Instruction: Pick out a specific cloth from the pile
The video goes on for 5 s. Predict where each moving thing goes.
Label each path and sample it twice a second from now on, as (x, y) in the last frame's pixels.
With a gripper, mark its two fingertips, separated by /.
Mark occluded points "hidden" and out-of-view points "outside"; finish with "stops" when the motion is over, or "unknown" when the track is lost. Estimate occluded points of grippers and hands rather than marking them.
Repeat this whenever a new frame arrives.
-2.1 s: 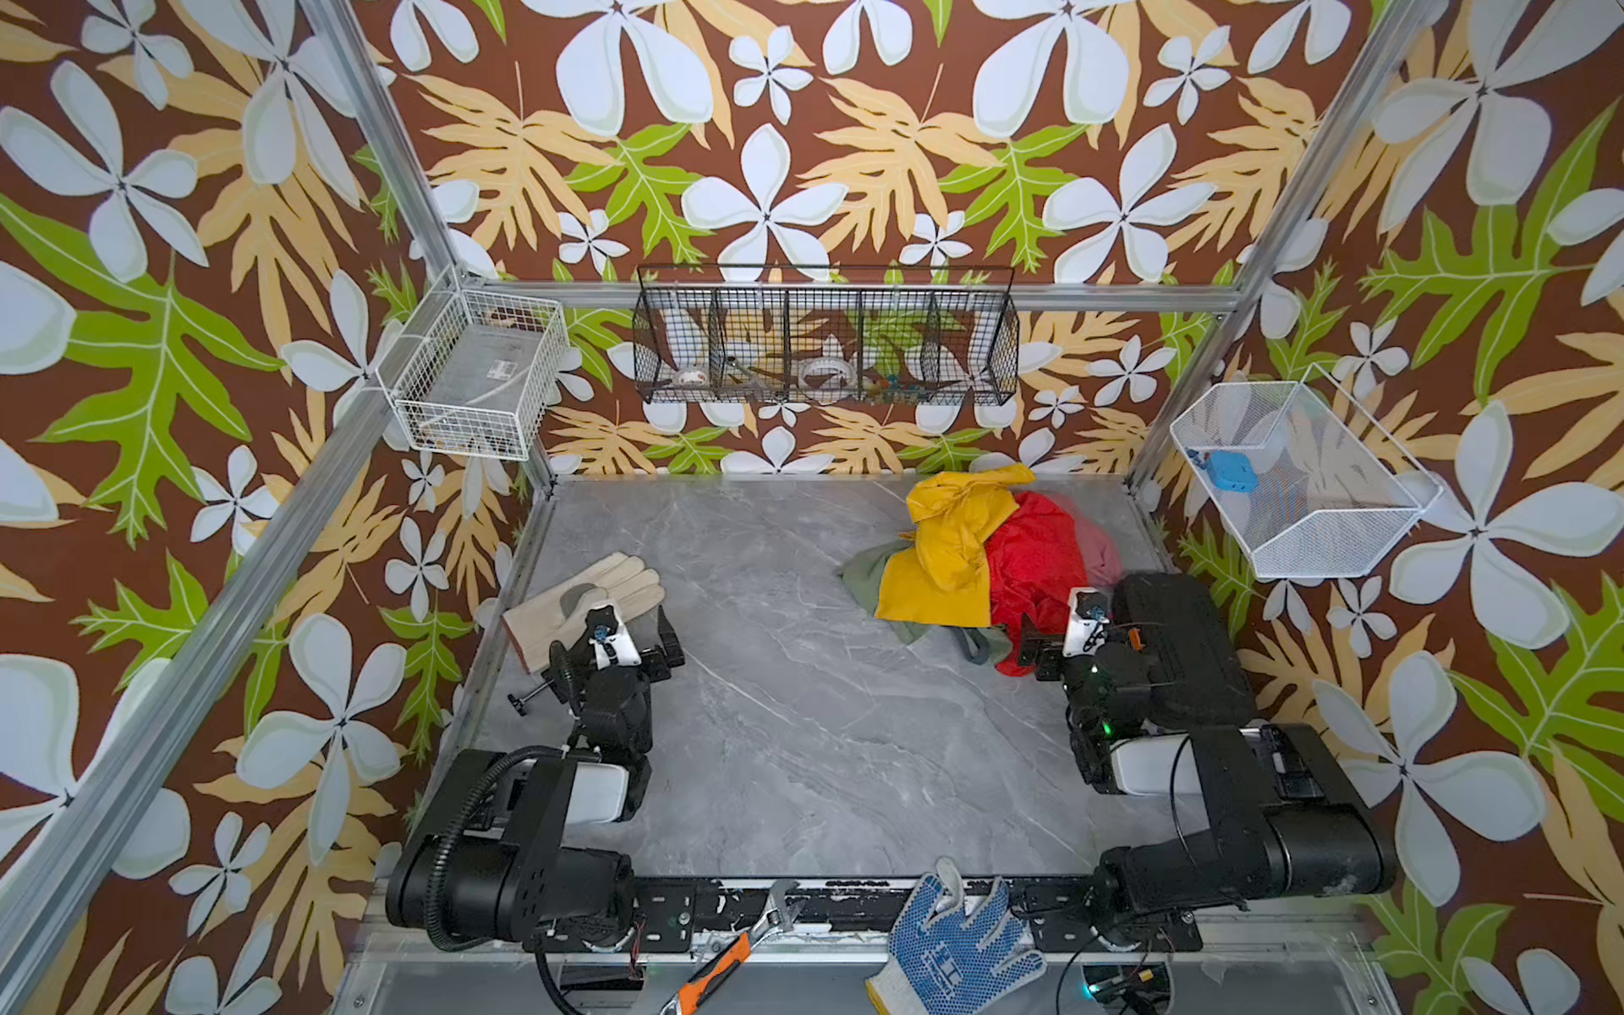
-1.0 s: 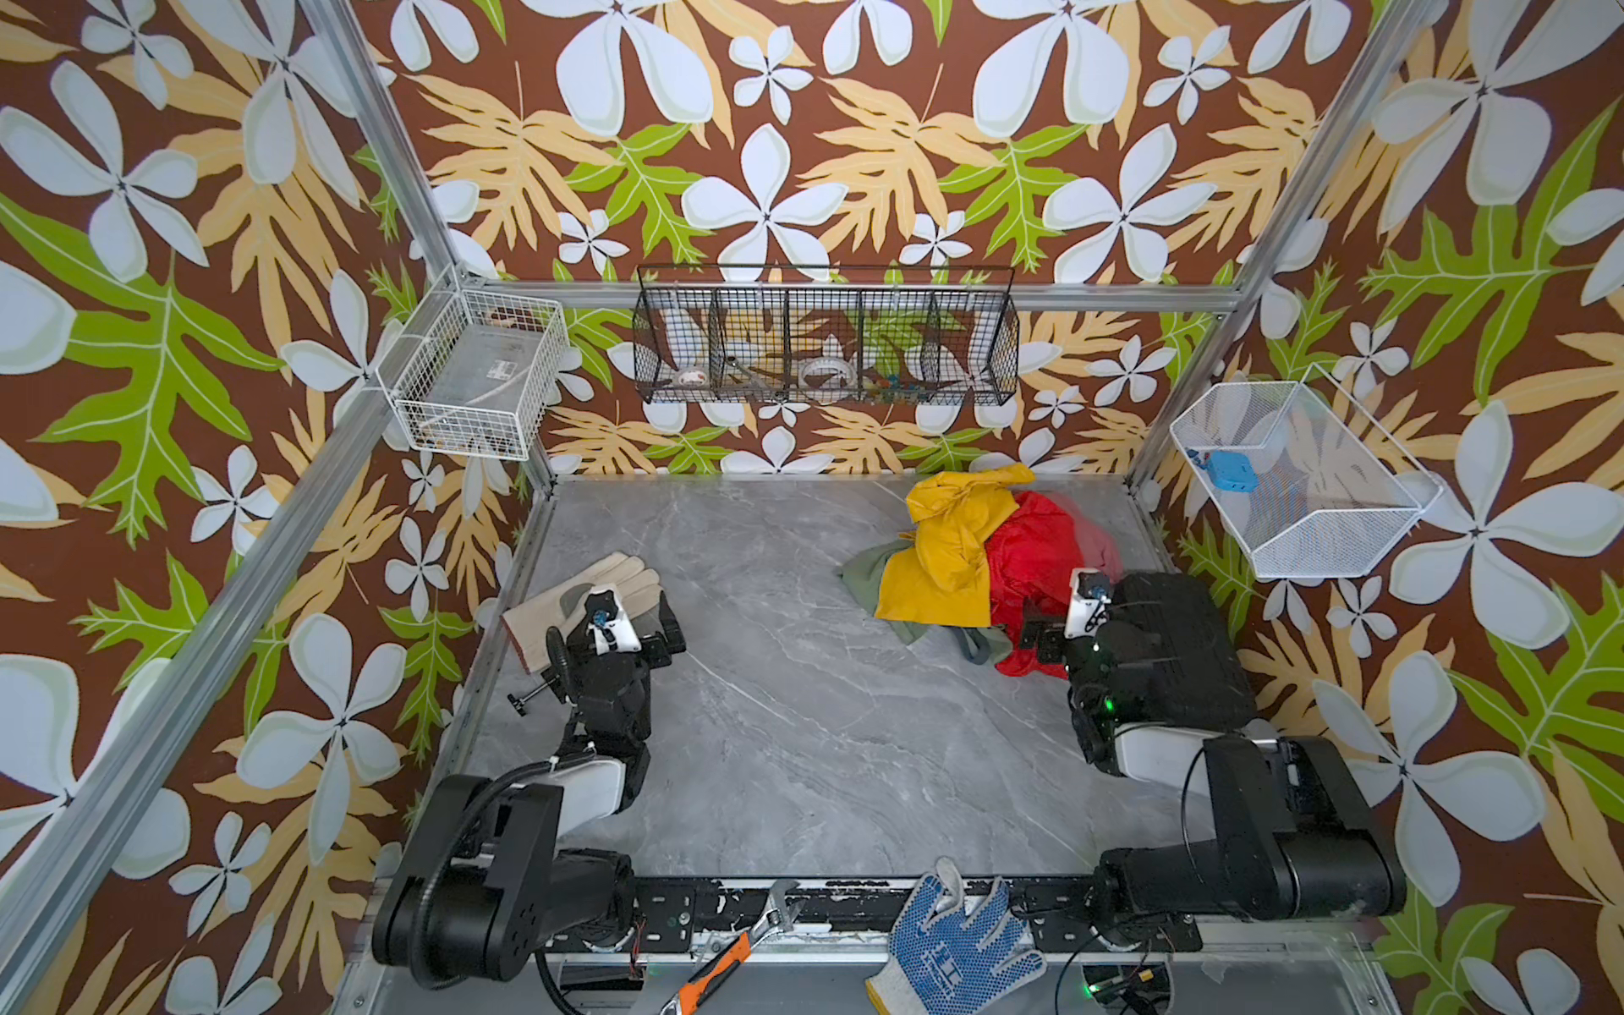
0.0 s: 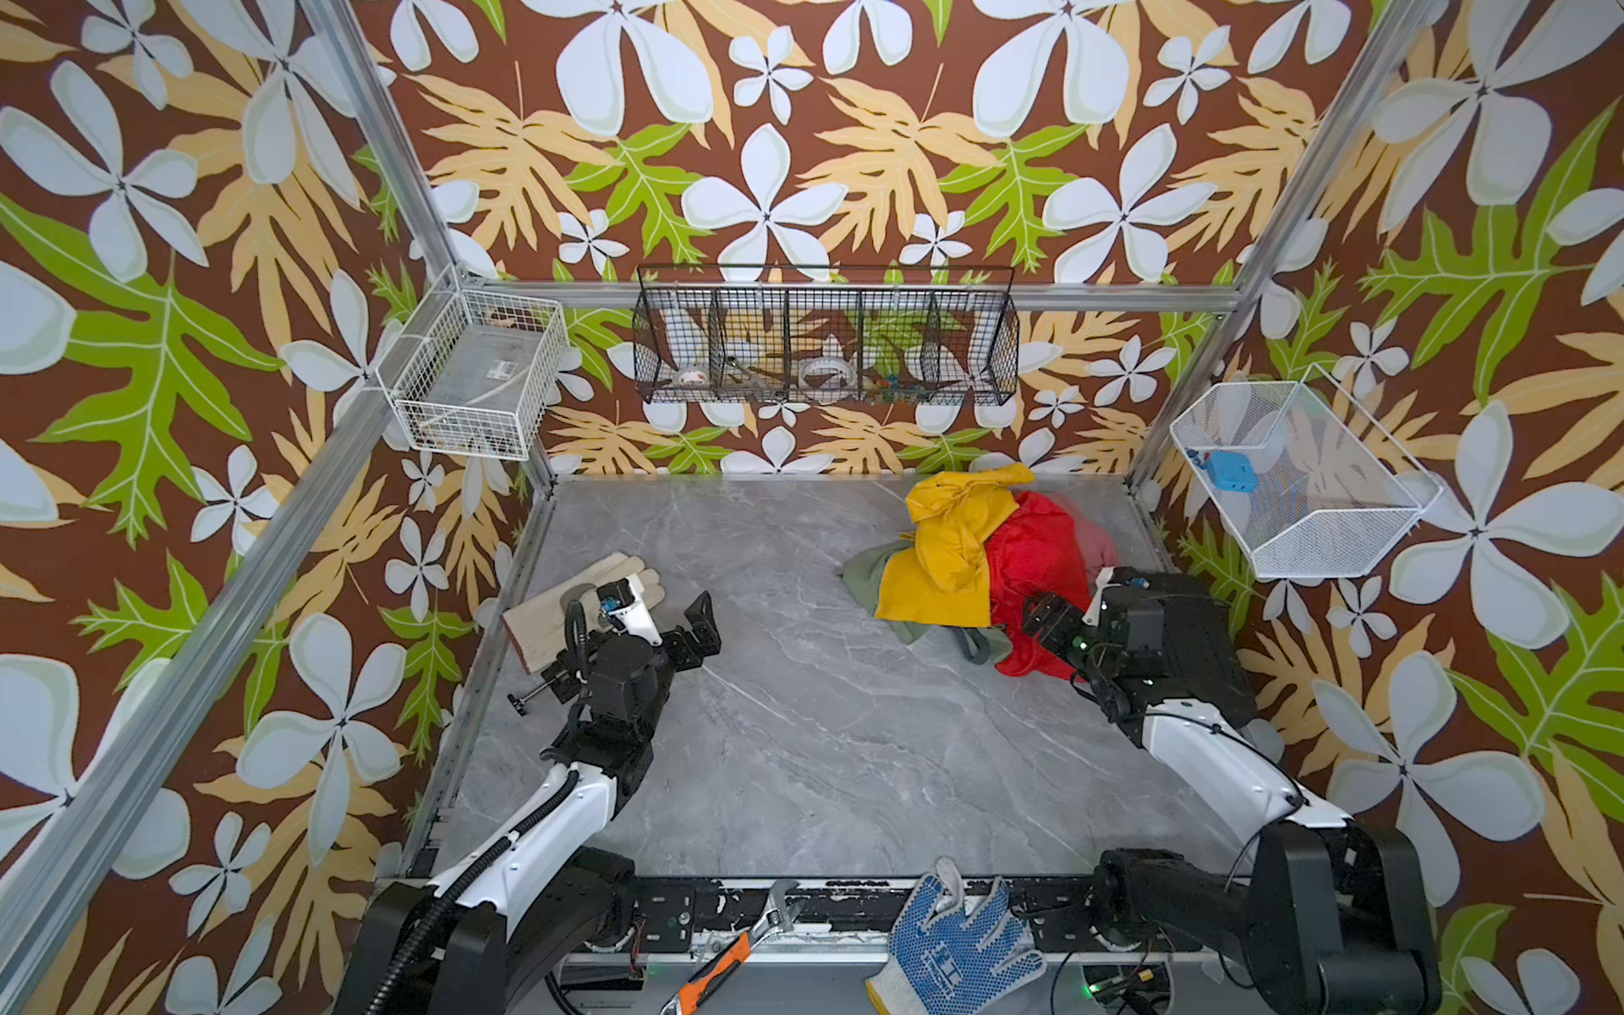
red cloth: (1035, 573) (1035, 573) (1036, 574) (1040, 575) (1047, 572) (1057, 565) (1072, 557) (1092, 542) (1035, 525) (902, 525) (867, 536)
yellow cloth: (946, 548) (946, 548) (945, 548) (937, 549) (920, 550) (901, 551) stops
robot's left gripper: (647, 610)/(706, 595) (657, 618)/(717, 605) (665, 616)/(726, 606) (674, 613)/(735, 605) (713, 610)/(774, 612) (745, 604)/(802, 610) (749, 606)/(807, 613) (755, 604)/(812, 612) (785, 561)/(842, 581) (808, 500)/(861, 537) (848, 484)/(866, 495)
robot's right gripper: (1026, 601)/(1067, 630) (1017, 565)/(1048, 594) (1028, 569)/(1037, 578) (1060, 582)/(1061, 583) (1103, 562)/(1104, 563) (1133, 539)/(1134, 541) (1152, 501)/(1154, 502) (1192, 434)/(1193, 435) (1084, 366)/(1085, 366) (914, 409)/(916, 408) (862, 418)/(864, 417)

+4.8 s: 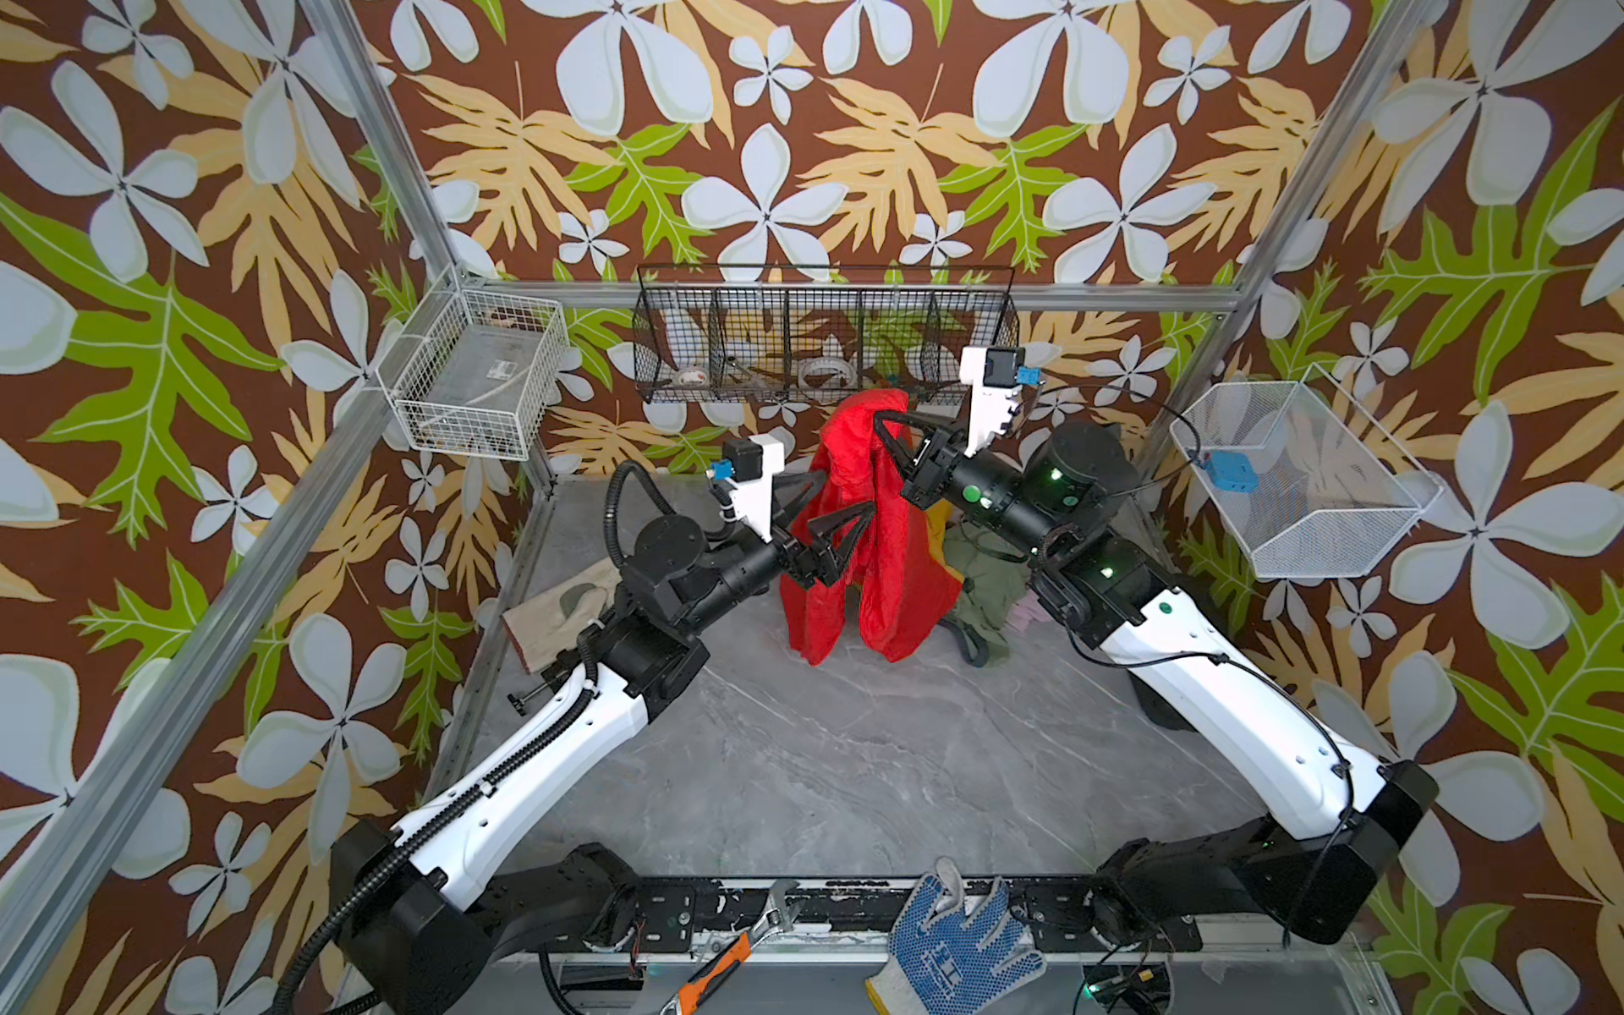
red cloth: (870, 533) (863, 540) (797, 594) (704, 545) (703, 600) (708, 613) (710, 591) (710, 612) (723, 633) stops
robot's left gripper: (825, 475)/(872, 505) (831, 471)/(835, 474) (775, 435)/(780, 437) (700, 406)/(705, 407) (692, 476)/(698, 476) (685, 464)/(690, 464) (700, 469)/(704, 469) (707, 526)/(711, 525) (723, 634)/(726, 633) (725, 676)/(740, 672) (681, 670)/(742, 651)
robot's right gripper: (872, 414)/(873, 413) (868, 423)/(880, 421) (906, 453)/(974, 447) (950, 489)/(1023, 487) (939, 496)/(1009, 493) (924, 495)/(989, 492) (921, 496)/(980, 493) (908, 507)/(964, 504) (890, 517)/(944, 513) (892, 521)/(946, 517) (900, 523)/(959, 517)

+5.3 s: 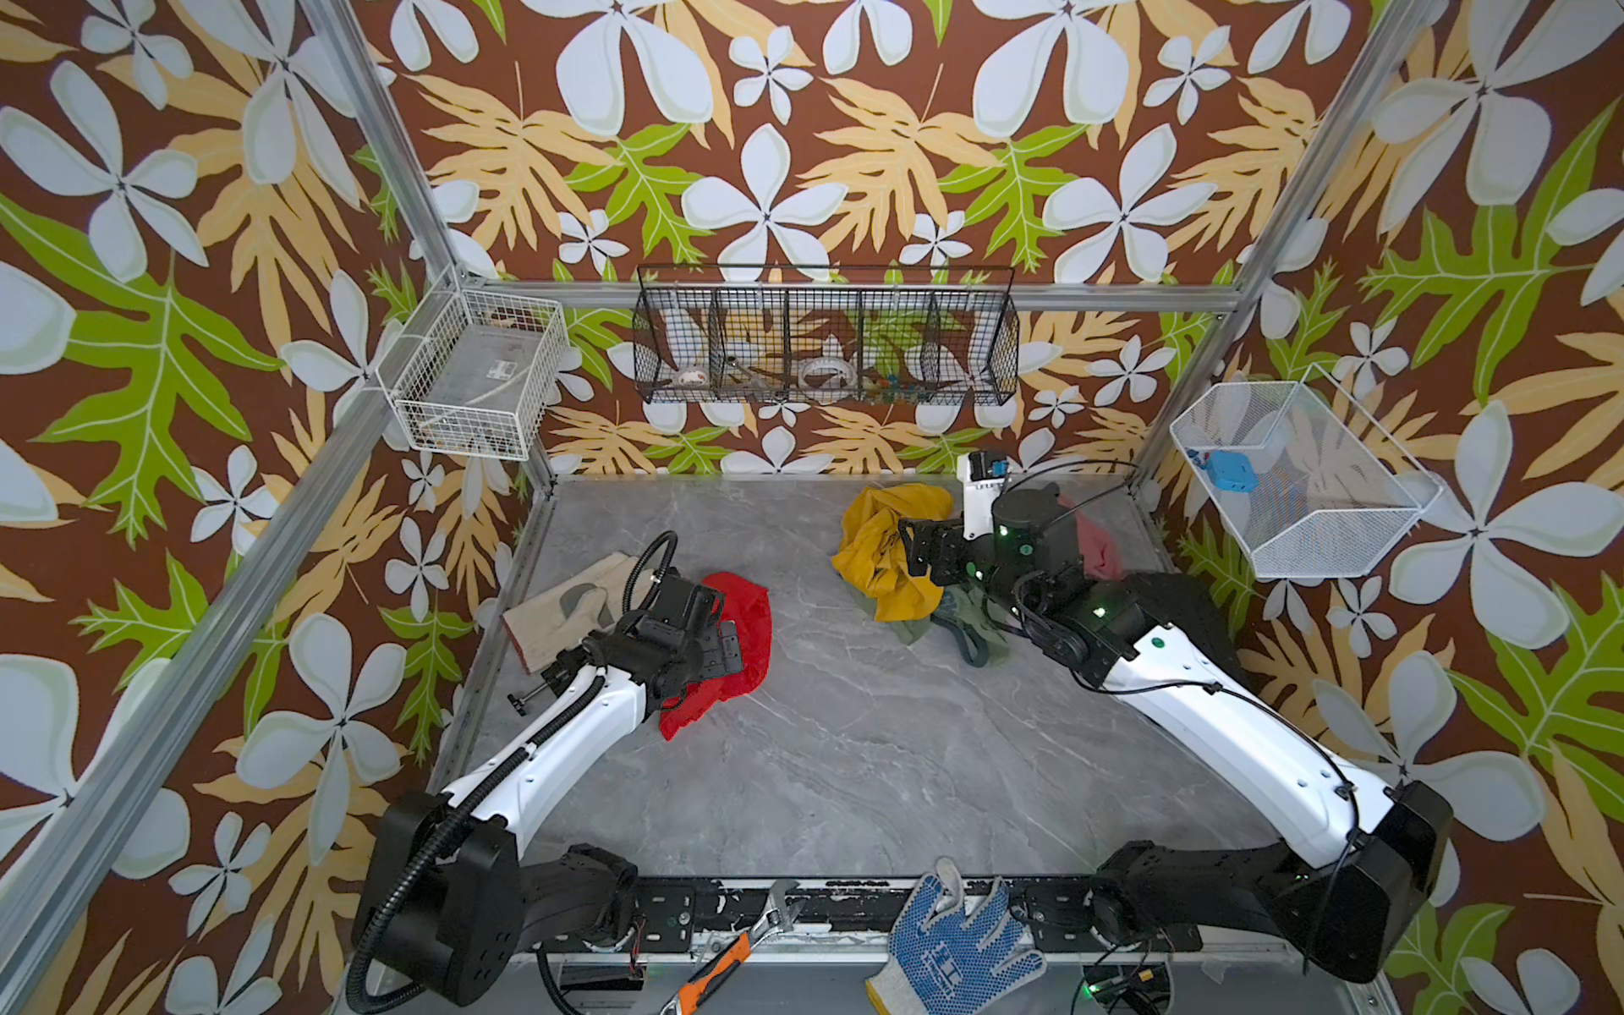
red cloth: (713, 647) (713, 646) (715, 641) (719, 630) (724, 593) (732, 557) (725, 558) stops
robot's left gripper: (665, 659)/(730, 645) (651, 673)/(712, 659) (687, 663)/(720, 657) (697, 649)/(711, 646) (711, 601)/(726, 598) (725, 566)/(738, 562) (713, 565)/(726, 560) (686, 555)/(739, 535) (662, 550)/(719, 528) (618, 601)/(682, 579) (586, 633)/(653, 608)
robot's right gripper: (900, 524)/(959, 517) (901, 525)/(962, 517) (906, 525)/(968, 515) (919, 527)/(982, 518) (932, 530)/(996, 522) (946, 536)/(1012, 530) (965, 549)/(1035, 545) (983, 551)/(1059, 544) (1013, 561)/(1093, 555) (1058, 621)/(1132, 631) (1046, 623)/(1116, 631)

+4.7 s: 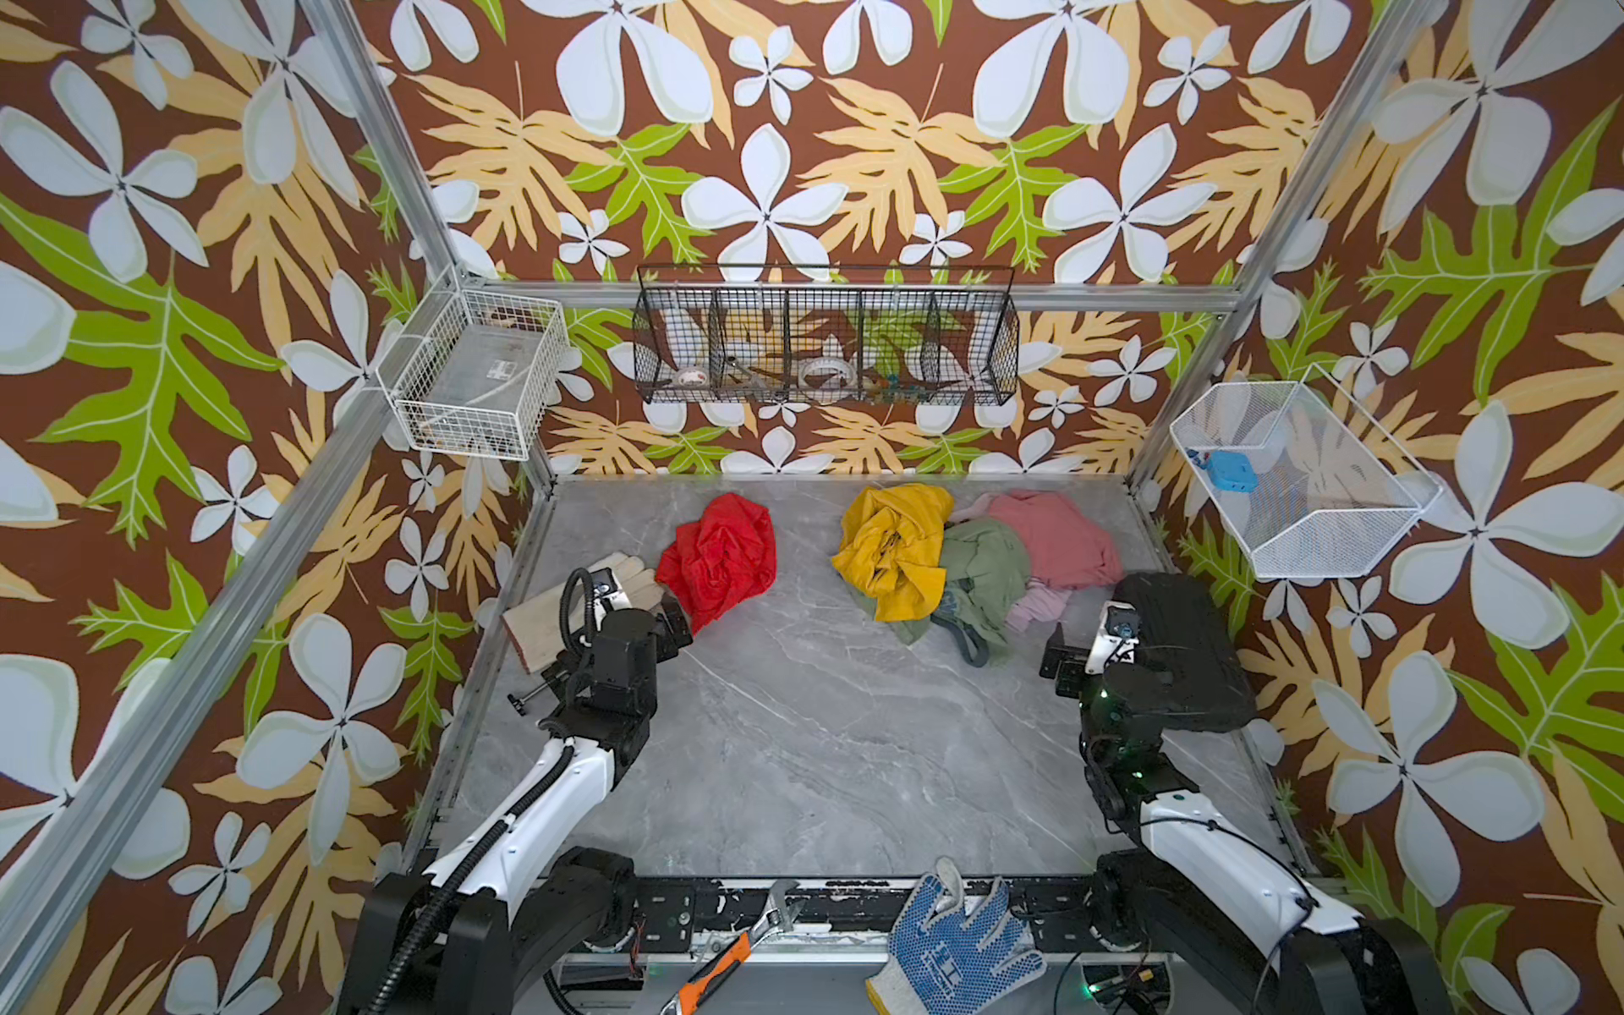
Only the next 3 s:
robot's left gripper: (600, 620)/(666, 598) (576, 642)/(643, 615) (568, 652)/(635, 623) (586, 637)/(653, 617) stops
robot's right gripper: (1059, 627)/(1131, 638) (1042, 613)/(1111, 619) stops

